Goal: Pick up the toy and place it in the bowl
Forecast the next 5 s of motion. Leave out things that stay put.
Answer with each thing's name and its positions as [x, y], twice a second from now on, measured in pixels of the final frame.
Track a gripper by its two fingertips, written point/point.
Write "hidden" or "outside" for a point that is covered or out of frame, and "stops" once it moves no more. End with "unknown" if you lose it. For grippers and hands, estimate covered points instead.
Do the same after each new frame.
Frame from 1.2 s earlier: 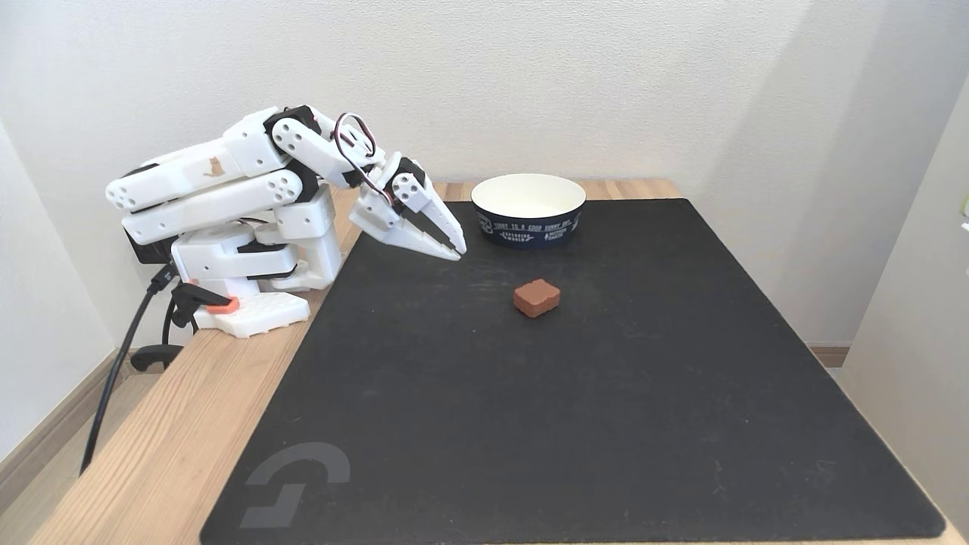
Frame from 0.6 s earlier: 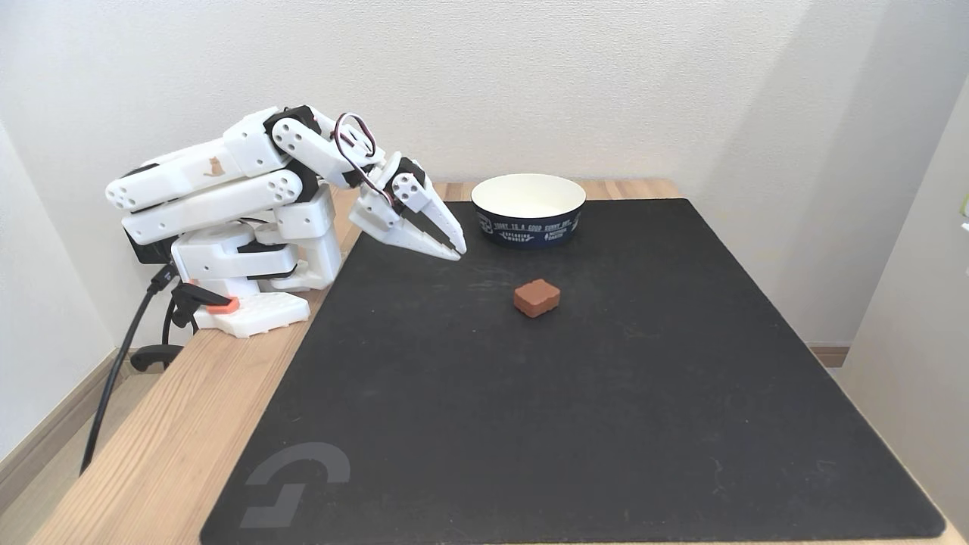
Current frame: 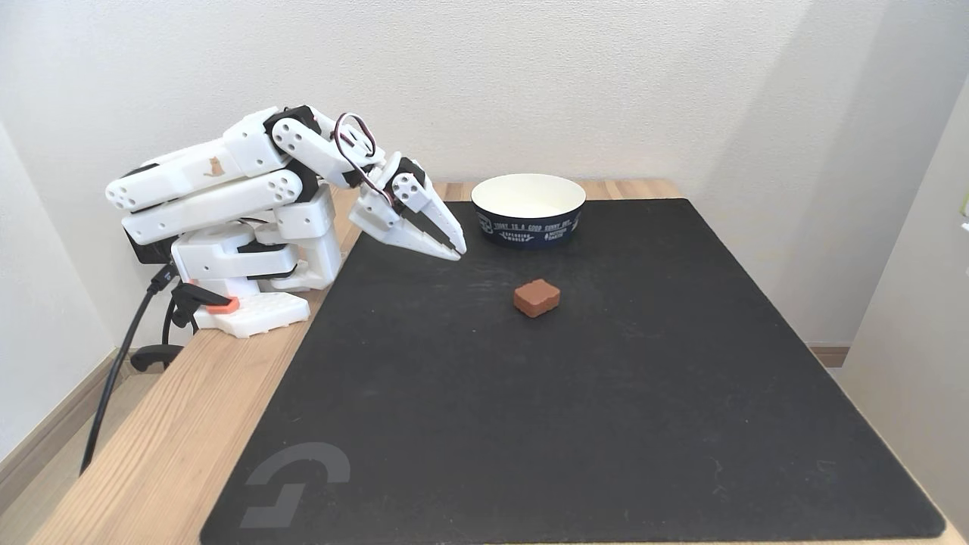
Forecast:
brown toy block: [536, 298] [536, 298] [536, 298] [536, 298] [536, 298] [536, 298] [538, 285] [546, 217] [543, 192] [536, 215] [542, 216]
white robot gripper: [459, 257]/[465, 251] [459, 257]/[504, 195] [462, 250]/[524, 188] [503, 288]/[567, 235] [508, 324]/[572, 283] [523, 318]/[577, 281] [526, 304]/[561, 284] [535, 237]/[570, 212] [530, 197]/[566, 162] [508, 202]/[536, 170] [489, 222]/[499, 212]

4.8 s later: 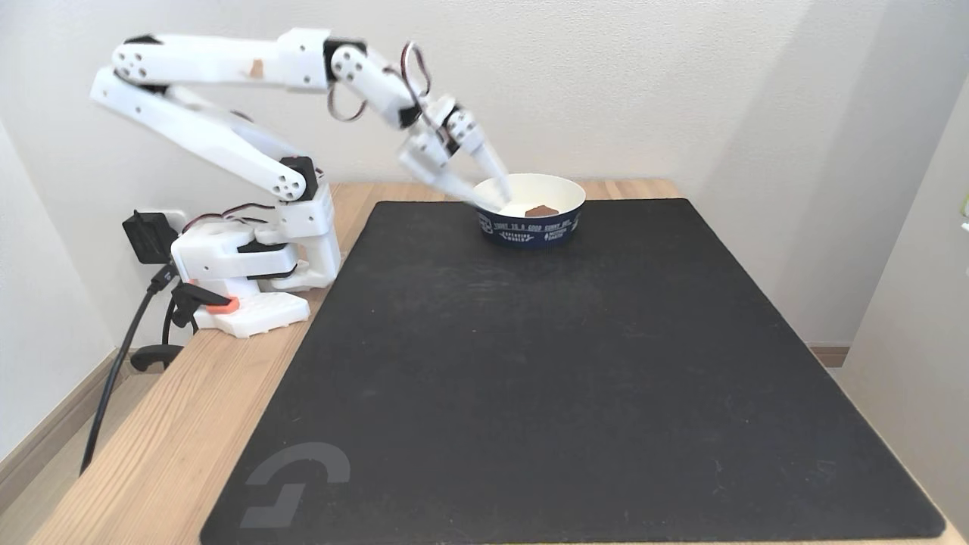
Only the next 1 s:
white robot gripper: [498, 210]/[510, 198] [475, 239]/[483, 232] [468, 242]/[474, 236]

